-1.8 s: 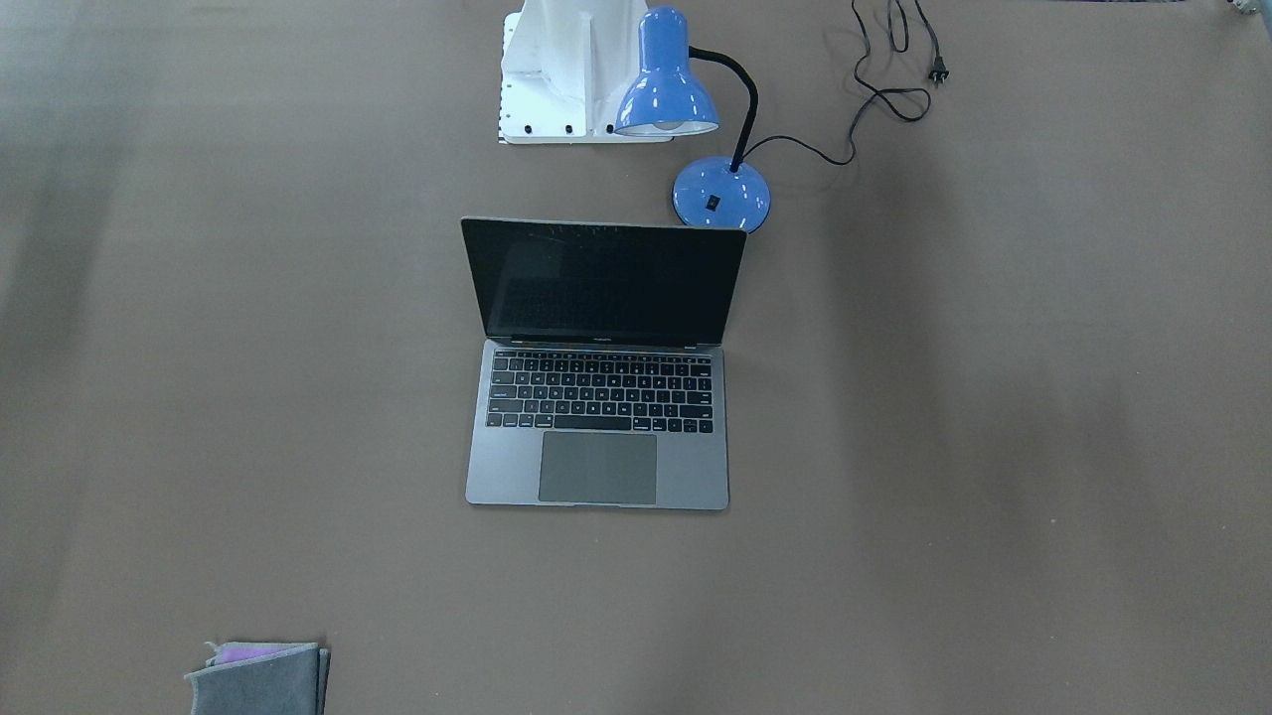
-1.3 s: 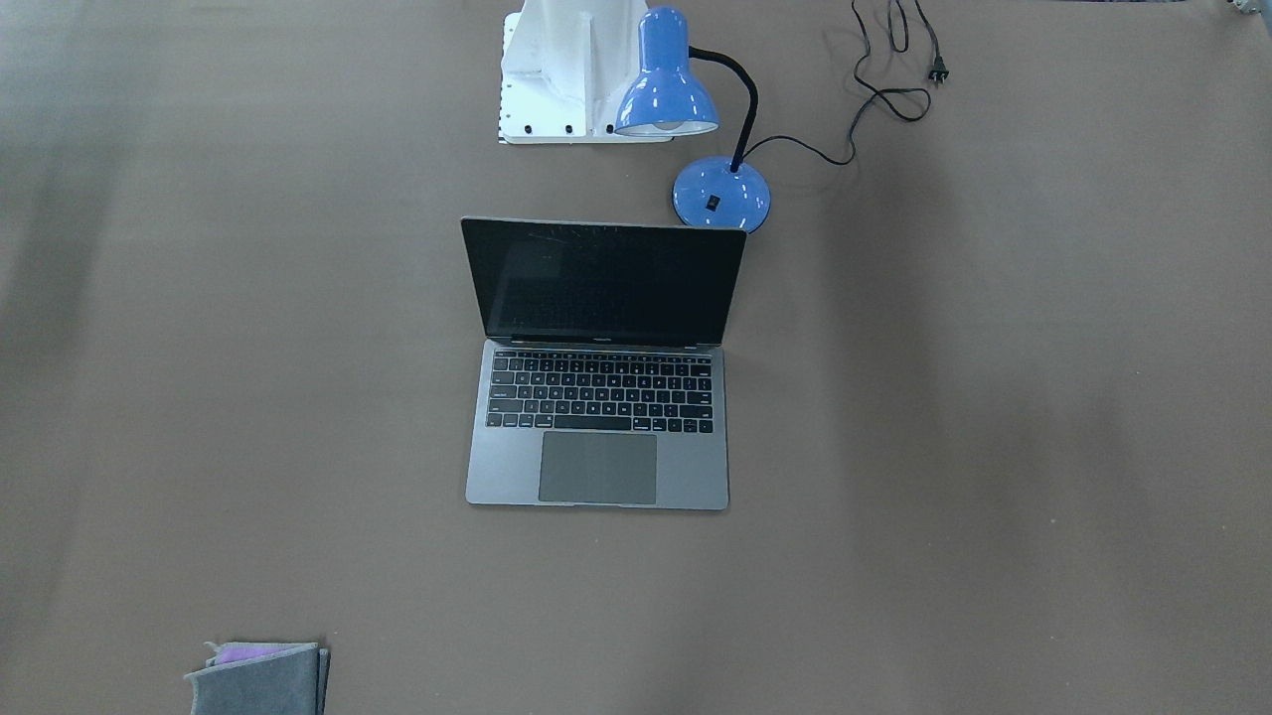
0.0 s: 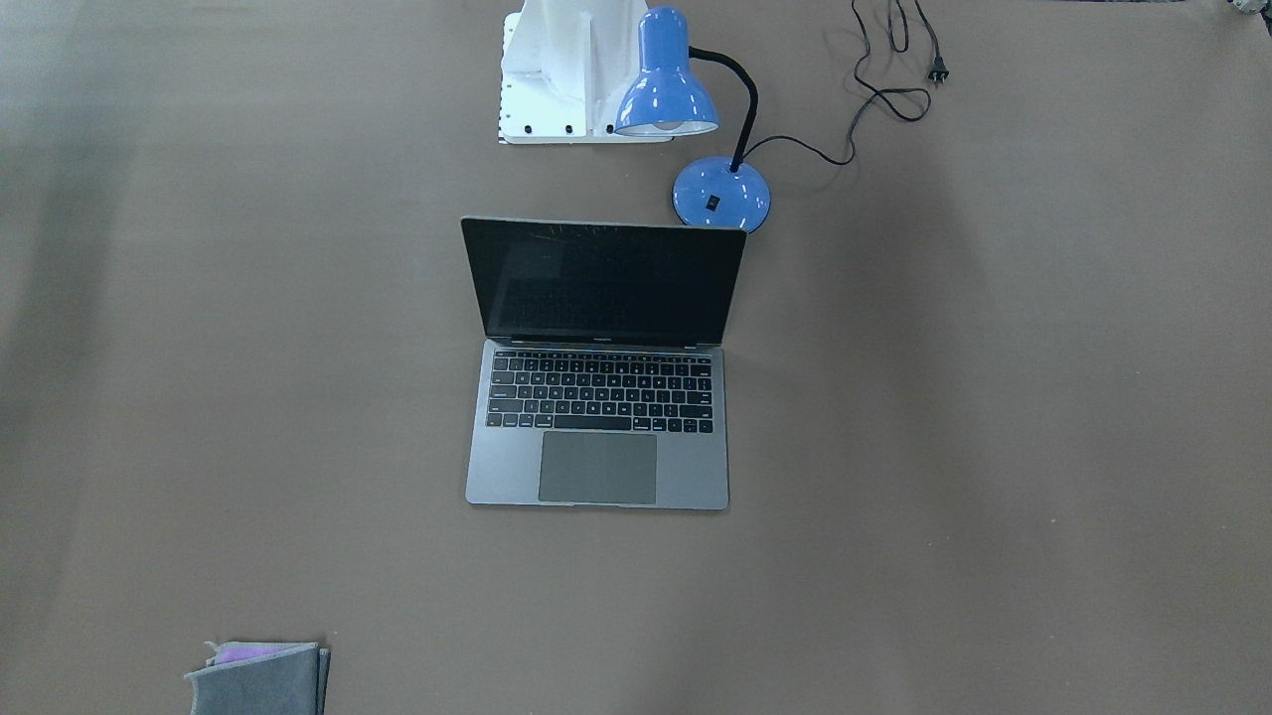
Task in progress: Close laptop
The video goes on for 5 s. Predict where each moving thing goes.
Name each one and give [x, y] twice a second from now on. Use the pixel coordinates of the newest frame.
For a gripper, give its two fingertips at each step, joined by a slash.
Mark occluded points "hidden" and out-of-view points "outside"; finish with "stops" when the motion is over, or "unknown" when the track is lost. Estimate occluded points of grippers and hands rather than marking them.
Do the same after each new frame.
robot's left gripper: outside outside outside/[1240, 253] [1175, 294]/[1108, 250] [1020, 269]/[968, 227] [936, 250]/[892, 208] [843, 222]/[841, 221] [774, 215]/[774, 215] [723, 229]/[723, 229] [708, 229]/[708, 229] [703, 226]/[703, 226]
robot's right gripper: outside outside outside [18, 214]/outside [176, 214]/[127, 235] [288, 182]/[271, 190] [368, 169]/[368, 169] [459, 172]/[459, 172] [479, 179]/[479, 179] [476, 197]/[476, 197] [482, 221]/[482, 221]

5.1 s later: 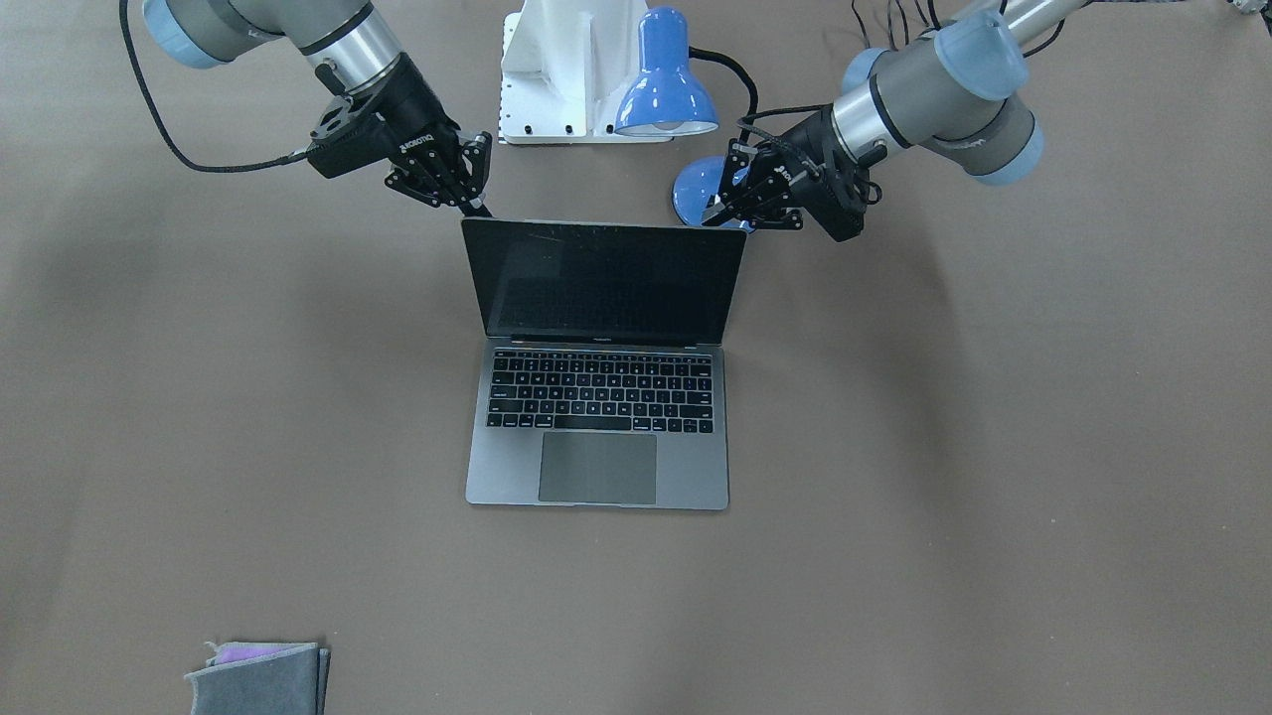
gray laptop: [600, 363] [600, 378] [599, 392] [598, 406] [598, 415] stops
robot's left gripper: [700, 226]/[700, 226] [705, 238]/[705, 238] [722, 274]/[722, 274] [726, 316]/[726, 316] [722, 371]/[722, 371] [722, 430]/[722, 430] [710, 467]/[710, 467] [697, 476]/[697, 476] [691, 452]/[691, 452] [842, 400]/[797, 382] [1162, 375]/[1084, 337]
robot's right gripper: [486, 226]/[486, 226] [476, 242]/[476, 242] [463, 264]/[463, 264] [468, 292]/[468, 292] [463, 335]/[463, 335] [475, 398]/[475, 398] [492, 429]/[492, 429] [495, 439]/[495, 439] [477, 426]/[477, 426] [328, 386]/[304, 383] [101, 313]/[8, 313]

